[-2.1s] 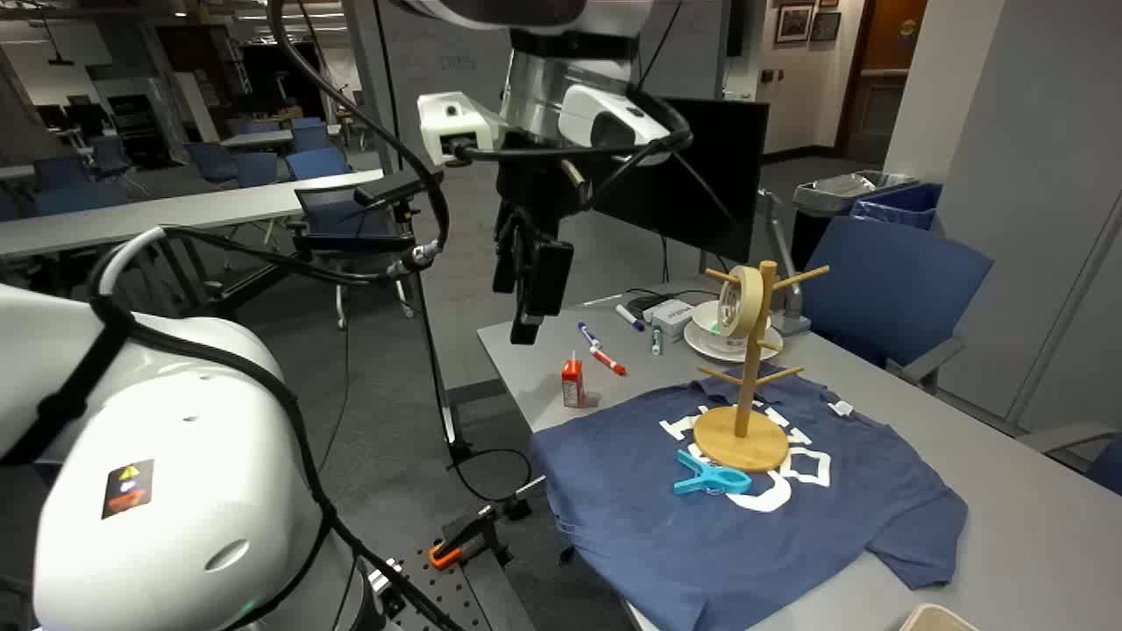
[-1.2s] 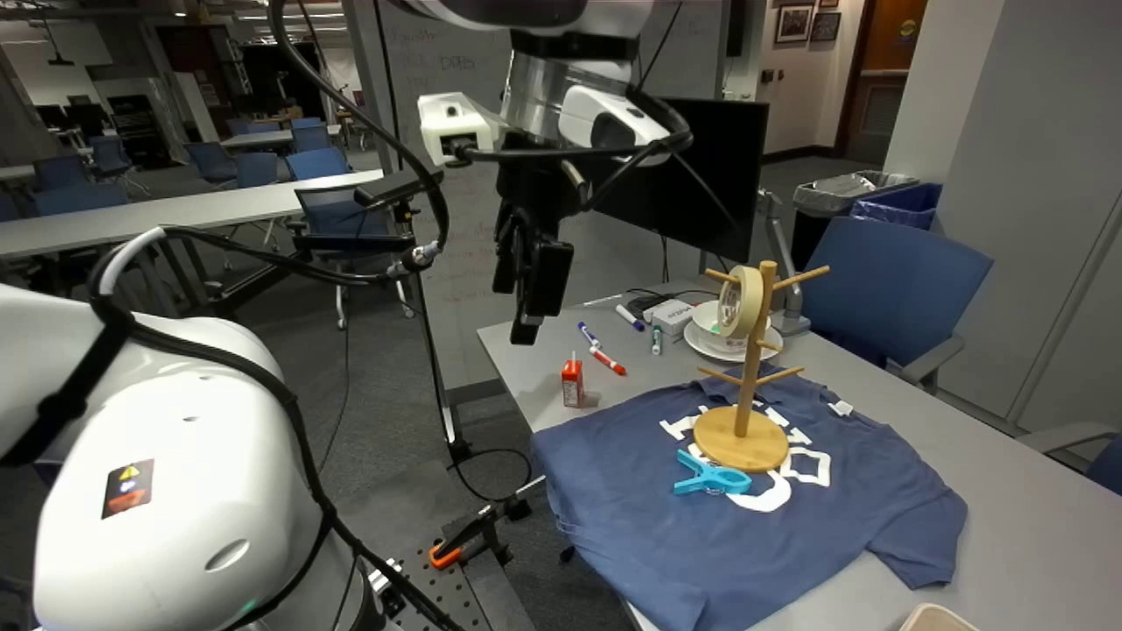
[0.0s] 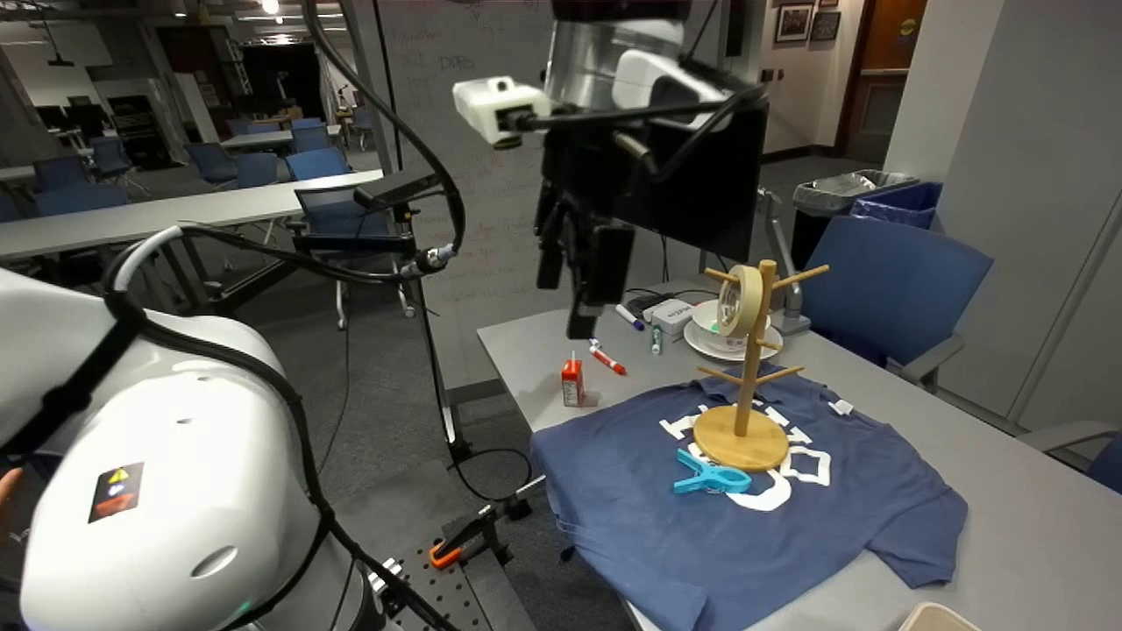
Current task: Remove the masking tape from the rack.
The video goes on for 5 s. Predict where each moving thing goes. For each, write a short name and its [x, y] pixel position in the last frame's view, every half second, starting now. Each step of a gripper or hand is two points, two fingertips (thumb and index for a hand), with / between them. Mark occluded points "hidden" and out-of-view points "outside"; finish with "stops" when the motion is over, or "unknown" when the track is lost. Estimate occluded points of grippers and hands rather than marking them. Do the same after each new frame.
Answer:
human hand: [19, 471]/[9, 478] outside [38, 482]/[24, 489] outside outside [32, 491]/[51, 494] outside outside outside outside outside
gripper: [584, 337]/[554, 292] [773, 331]/[709, 286] [756, 338]/[695, 294] [702, 342]/[652, 304] [682, 327]/[640, 295] [691, 320]/[649, 290] [709, 324]/[670, 294] [726, 343]/[693, 311] [726, 339]/[696, 306] [741, 322]/[709, 292] [754, 327]/[722, 298]

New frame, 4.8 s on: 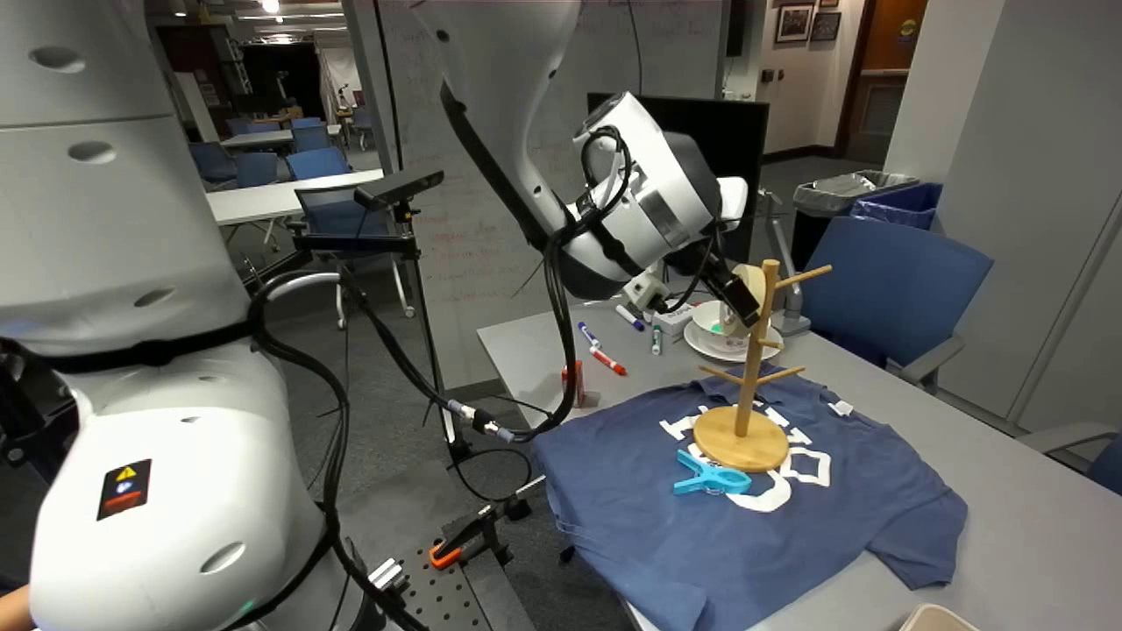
masking tape roll: [743, 301] [743, 301] [743, 304] [739, 302] [723, 294] [709, 287] [703, 333] [699, 391] [689, 460] [724, 461] [731, 465]
human hand: outside outside outside [39, 500]/[51, 508] [28, 473]/[45, 490] [25, 469]/[38, 487] outside outside outside outside outside
gripper: [750, 320]/[717, 291] [757, 336]/[725, 307] [755, 335]/[740, 320] [752, 327]/[744, 319] [736, 320]/[728, 311] [723, 315]/[715, 306] [709, 348]/[702, 338] [703, 415]/[697, 403] [687, 496]/[685, 483] [718, 493]/[717, 480] [737, 493]/[737, 481]

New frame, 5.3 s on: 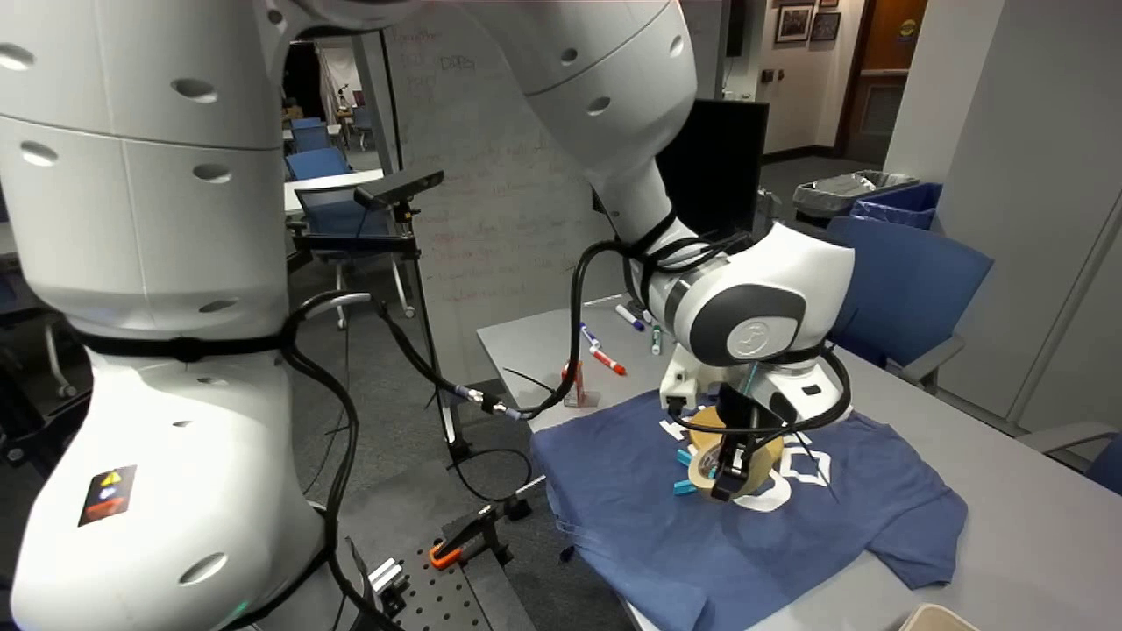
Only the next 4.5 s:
masking tape roll: [729, 468] [719, 484] [715, 520] [713, 529] stops
gripper: [721, 497]/[722, 485] [706, 515]/[709, 503] [716, 526]/[723, 497] [720, 520]/[726, 475] [741, 475]/[732, 432] [730, 404]/[712, 364] [707, 342]/[681, 307] [702, 315]/[672, 281] stops

